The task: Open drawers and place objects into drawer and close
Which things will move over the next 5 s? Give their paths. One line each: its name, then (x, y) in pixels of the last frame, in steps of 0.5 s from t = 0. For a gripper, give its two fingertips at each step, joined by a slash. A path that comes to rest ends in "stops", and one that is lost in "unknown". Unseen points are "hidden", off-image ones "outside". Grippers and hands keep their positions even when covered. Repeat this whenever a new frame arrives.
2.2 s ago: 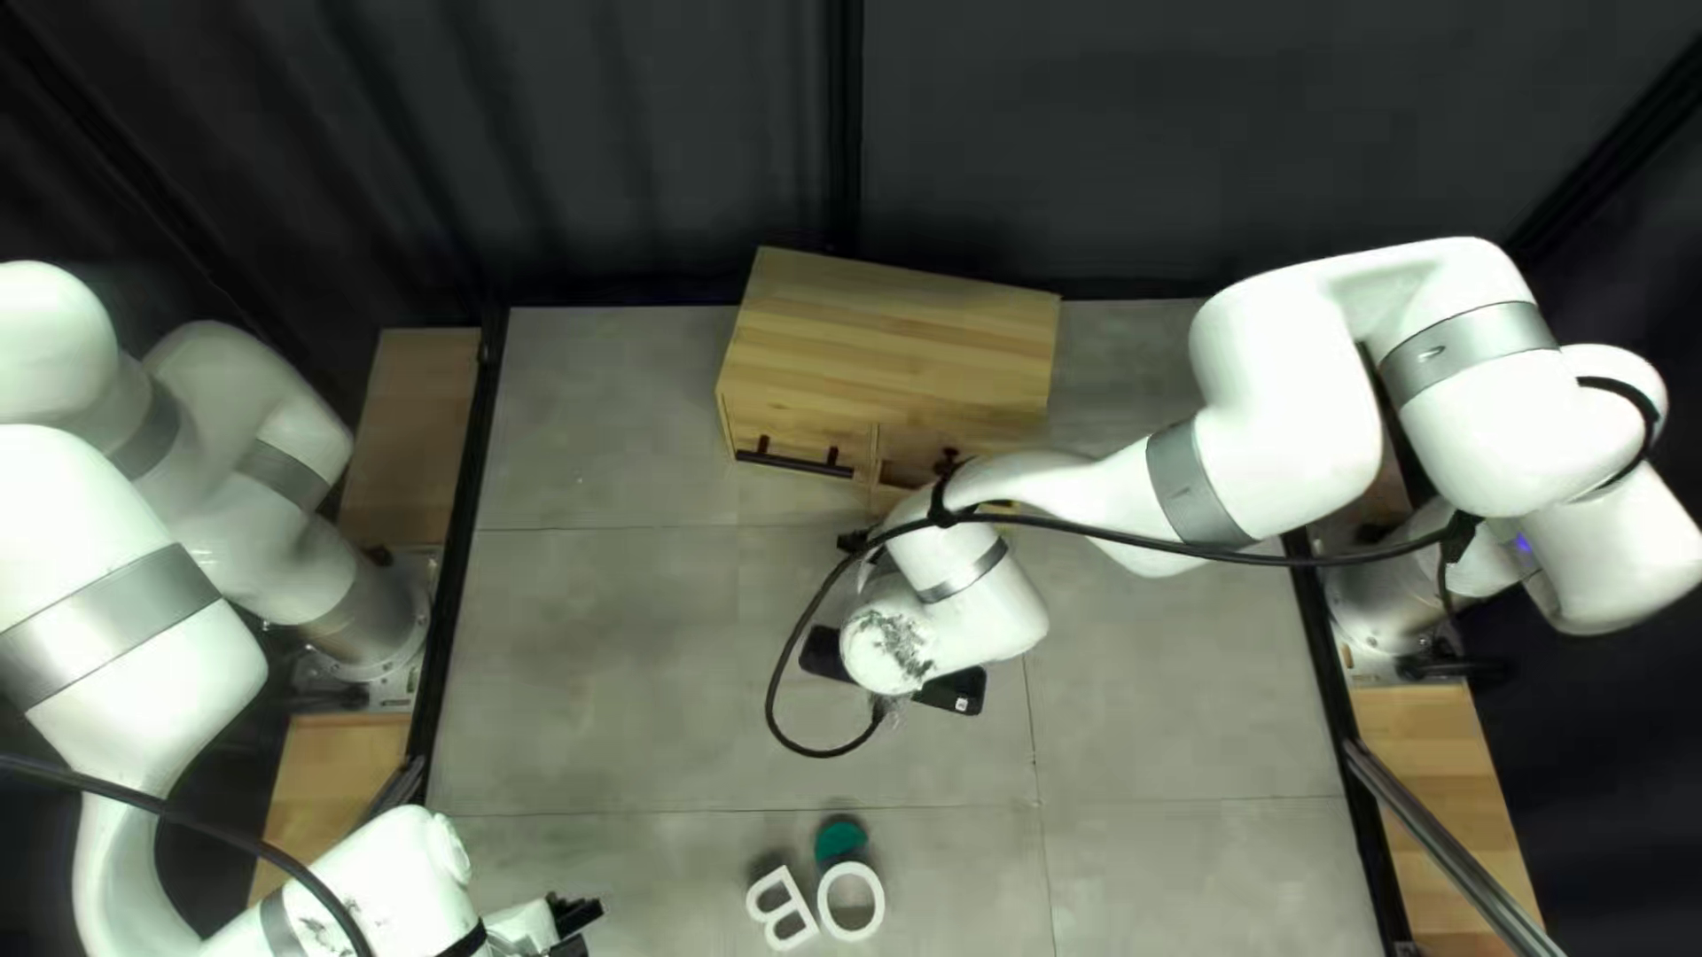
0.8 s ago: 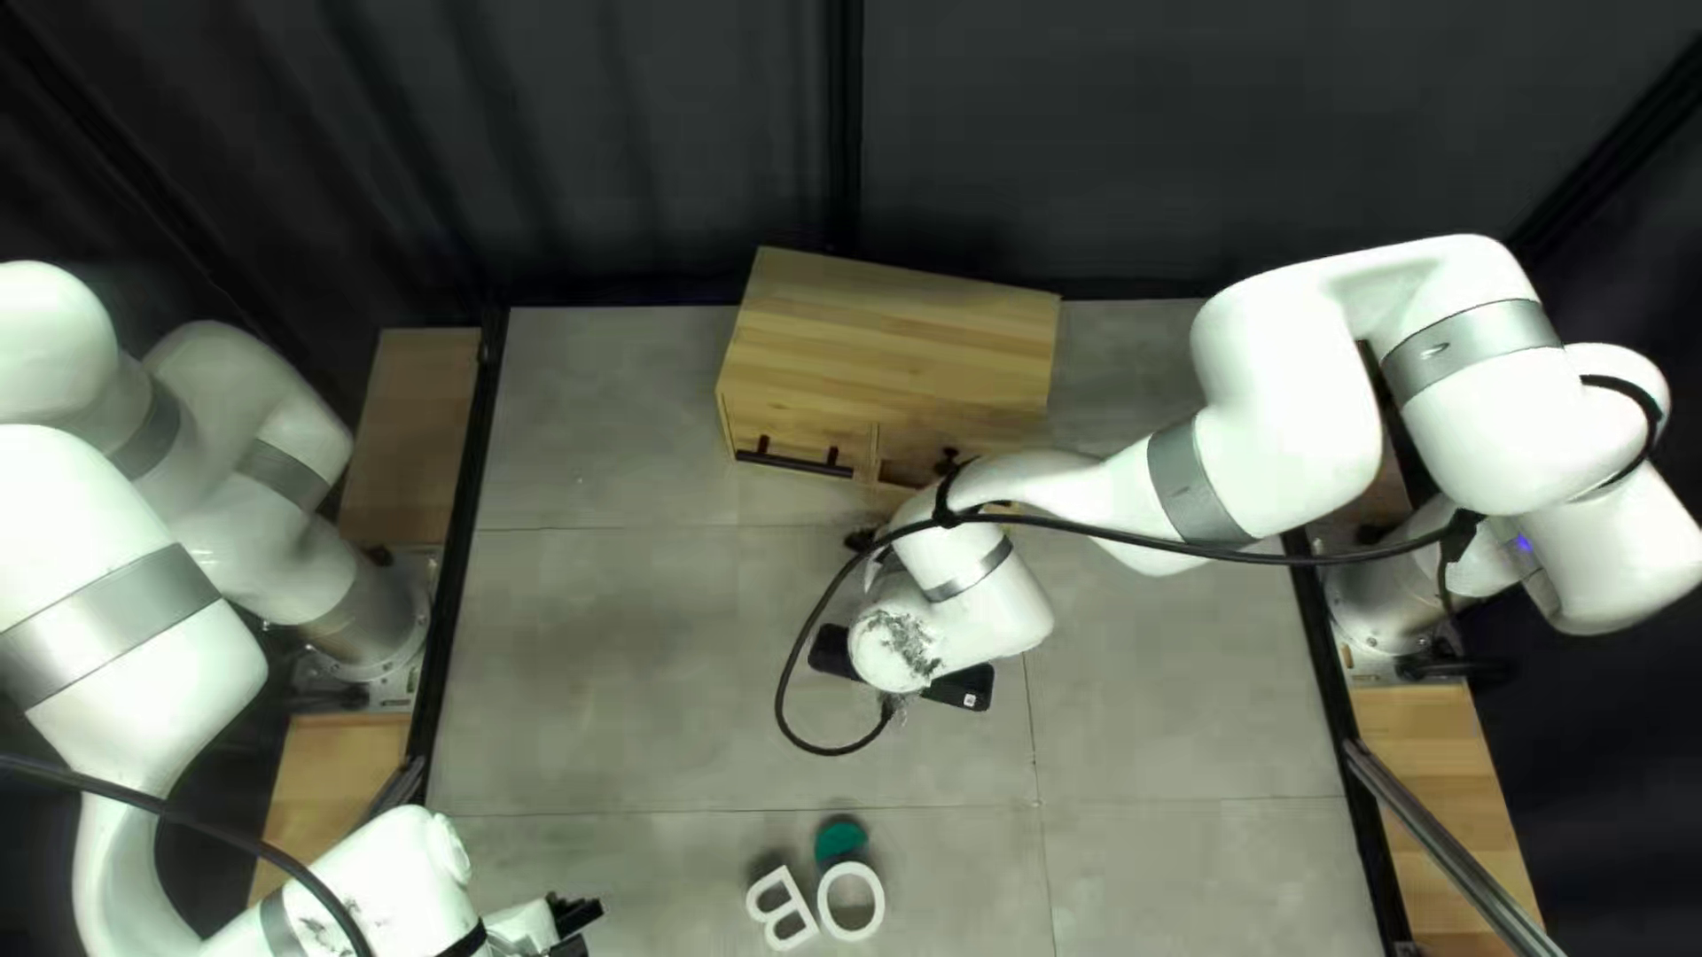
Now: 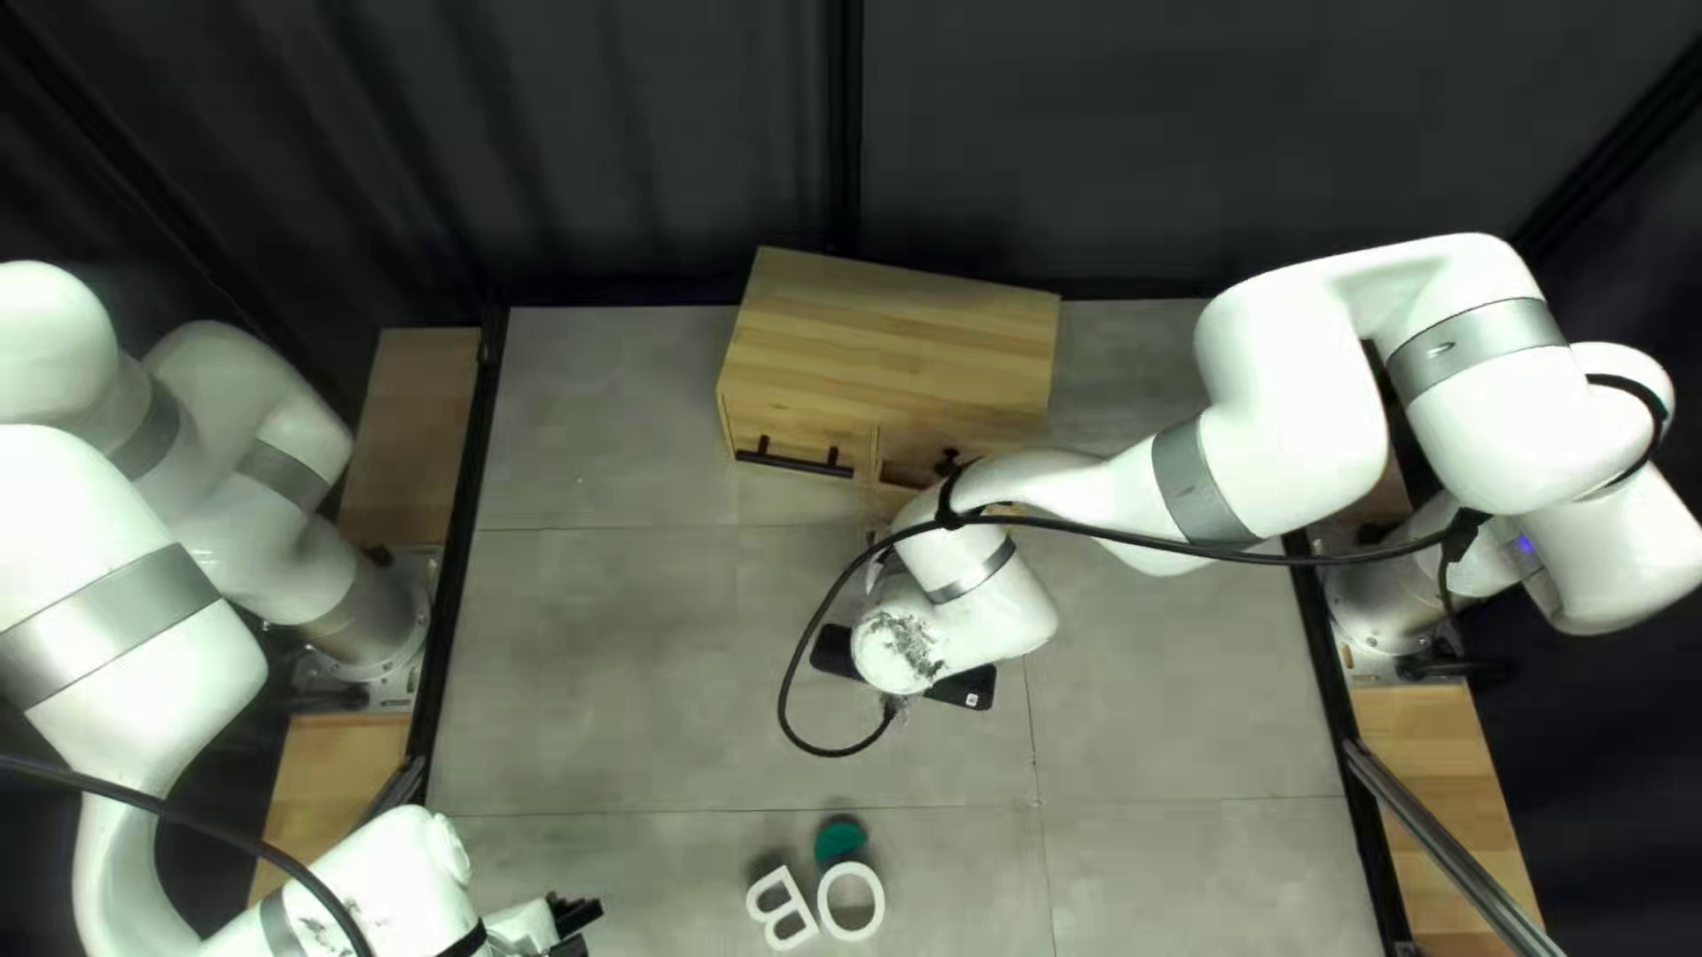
right gripper: (910, 526)/(952, 537) (917, 534)/(942, 540) (918, 541)/(939, 546) (918, 550)/(937, 555) (918, 559)/(934, 564) (894, 537)/(952, 556) (873, 514)/(969, 547) (875, 510)/(971, 545) (891, 517)/(958, 541) (912, 527)/(942, 538) (915, 533)/(939, 541)

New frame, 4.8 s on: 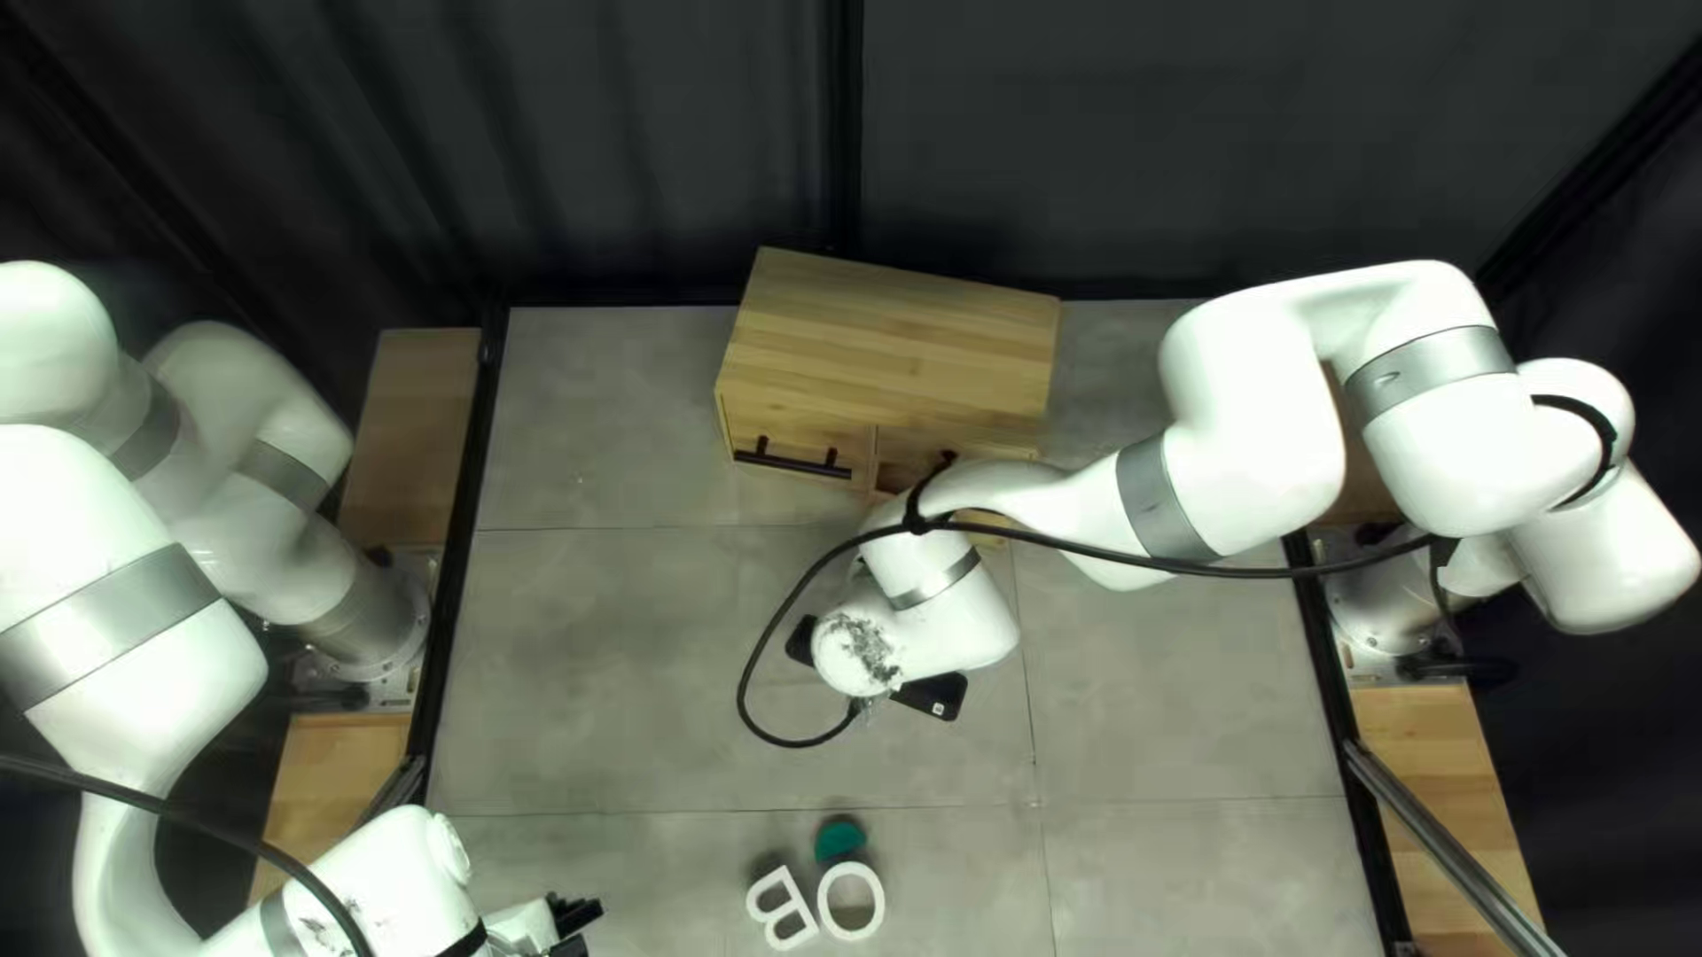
right gripper: (915, 532)/(939, 540) (915, 535)/(939, 543) (914, 541)/(938, 549) (908, 549)/(932, 557) (902, 557)/(926, 565) (875, 564)/(928, 582) (841, 568)/(944, 601) (868, 572)/(976, 590) (899, 562)/(997, 595) (923, 526)/(1000, 597) (943, 511)/(983, 605)

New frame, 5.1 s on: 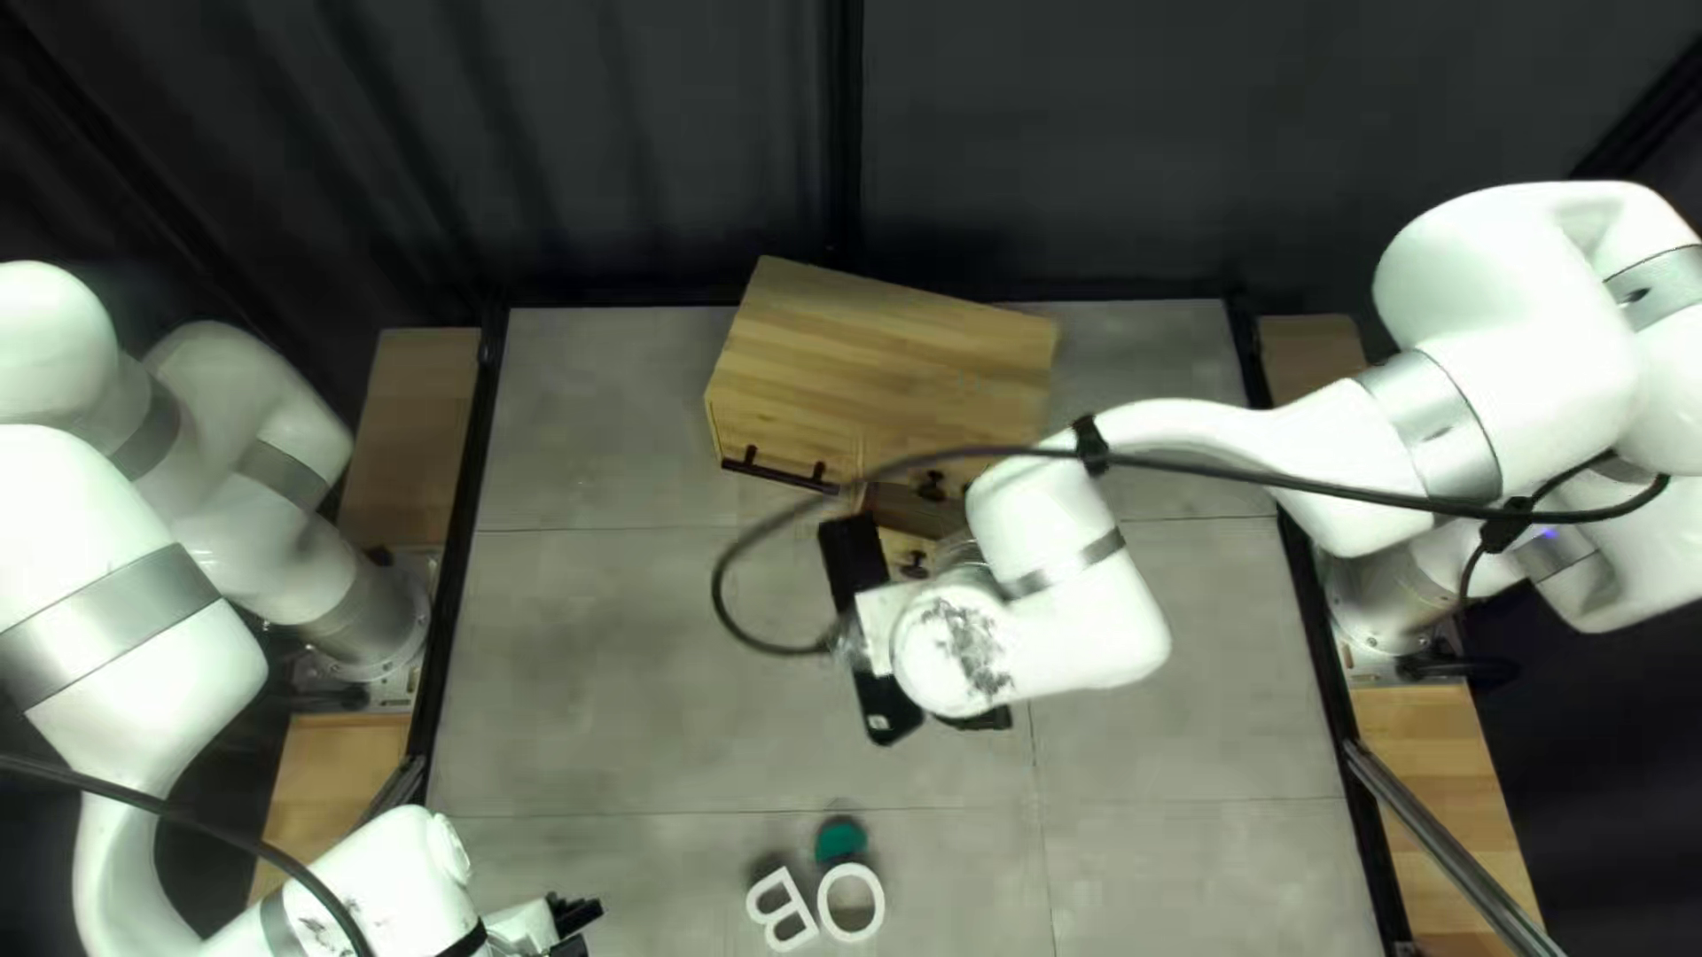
right gripper: (952, 513)/(973, 619) (973, 503)/(953, 602) (949, 510)/(933, 572) (943, 530)/(933, 565) (938, 542)/(932, 559) (936, 542)/(931, 556) (936, 540)/(930, 554) (934, 536)/(929, 549) stops

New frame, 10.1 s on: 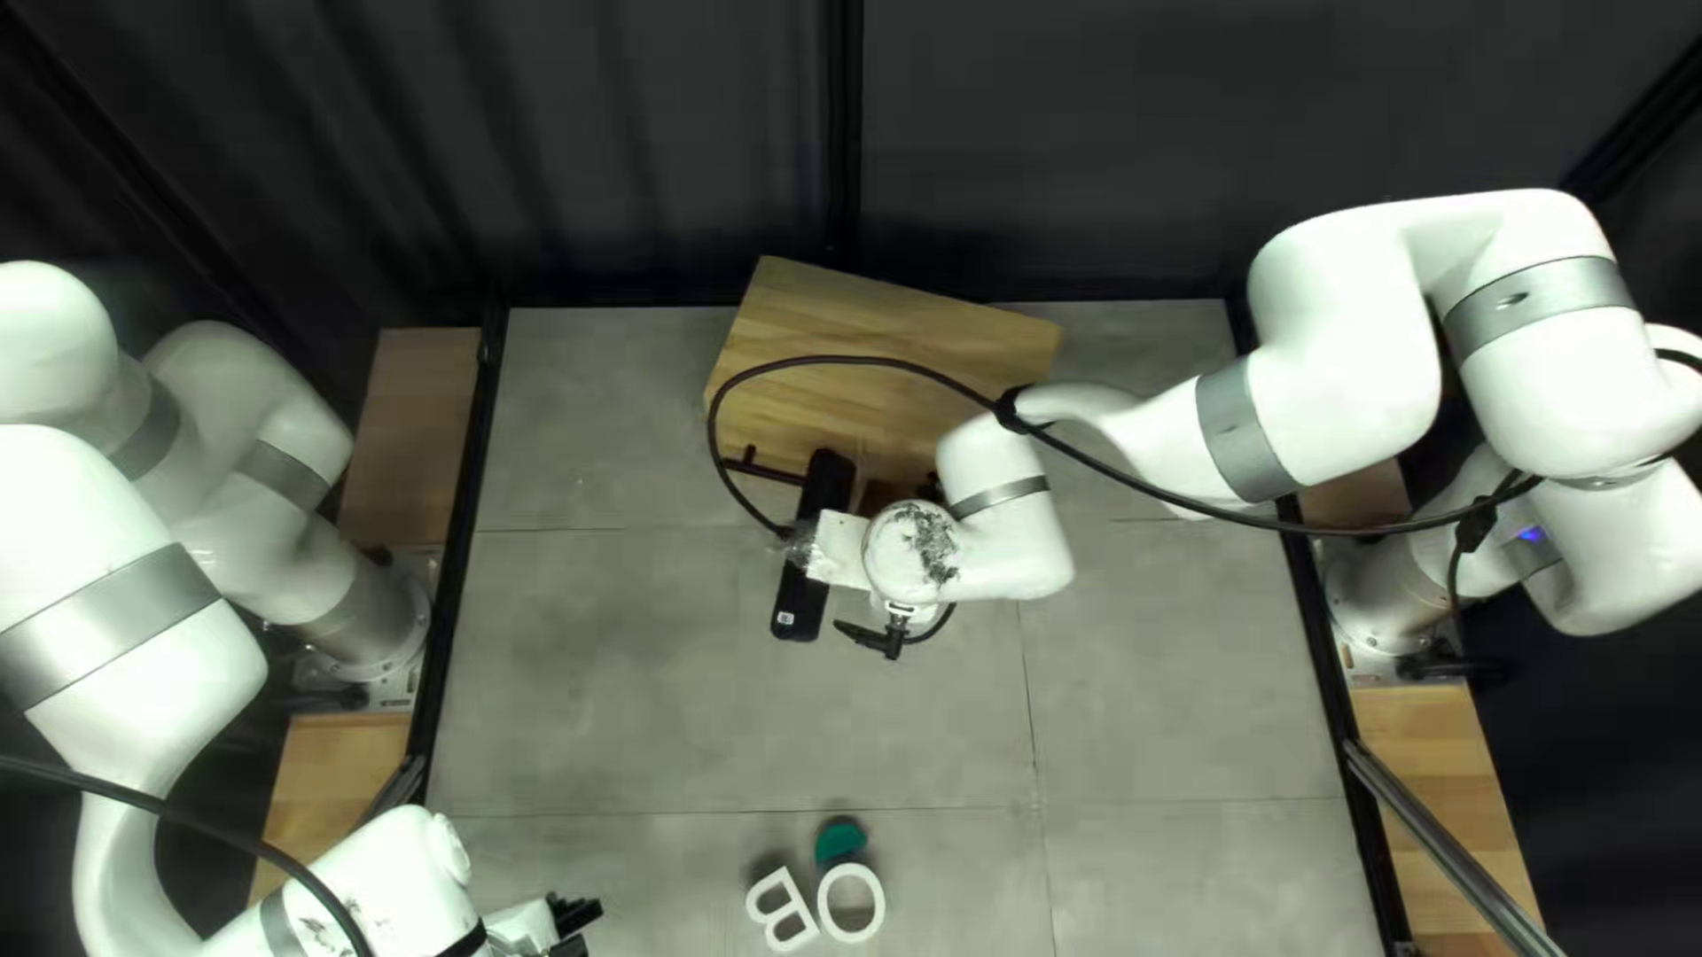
right gripper: (910, 521)/(904, 534) (911, 519)/(906, 532) (913, 517)/(908, 531) (915, 516)/(909, 530) (913, 519)/(908, 533) (911, 524)/(906, 537) (910, 530)/(905, 543) (905, 540)/(900, 553) (899, 553)/(894, 566) (892, 565)/(887, 578) (886, 597)/(887, 675)

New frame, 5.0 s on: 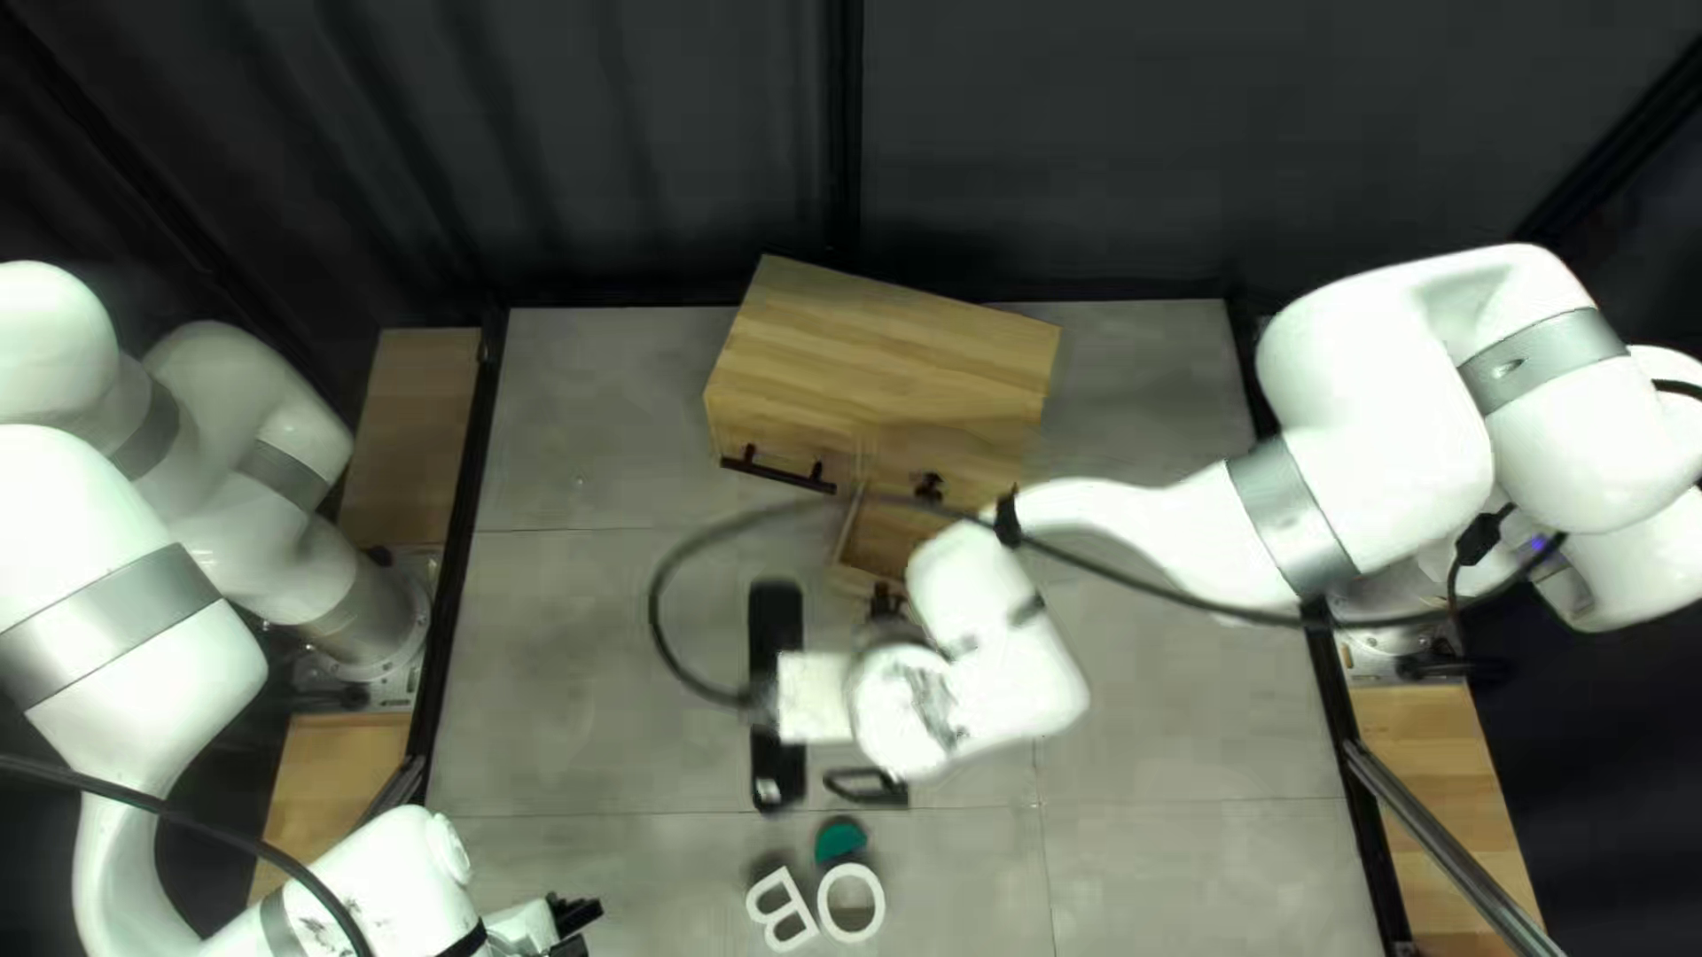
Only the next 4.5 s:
right gripper: (883, 593)/(883, 667) (921, 646)/(929, 755) (935, 646)/(954, 755) (918, 741)/(939, 852) (902, 764)/(914, 873) (881, 781)/(900, 886) (860, 794)/(885, 895) (844, 803)/(868, 890) (843, 810)/(857, 858) (881, 766)/(894, 816)

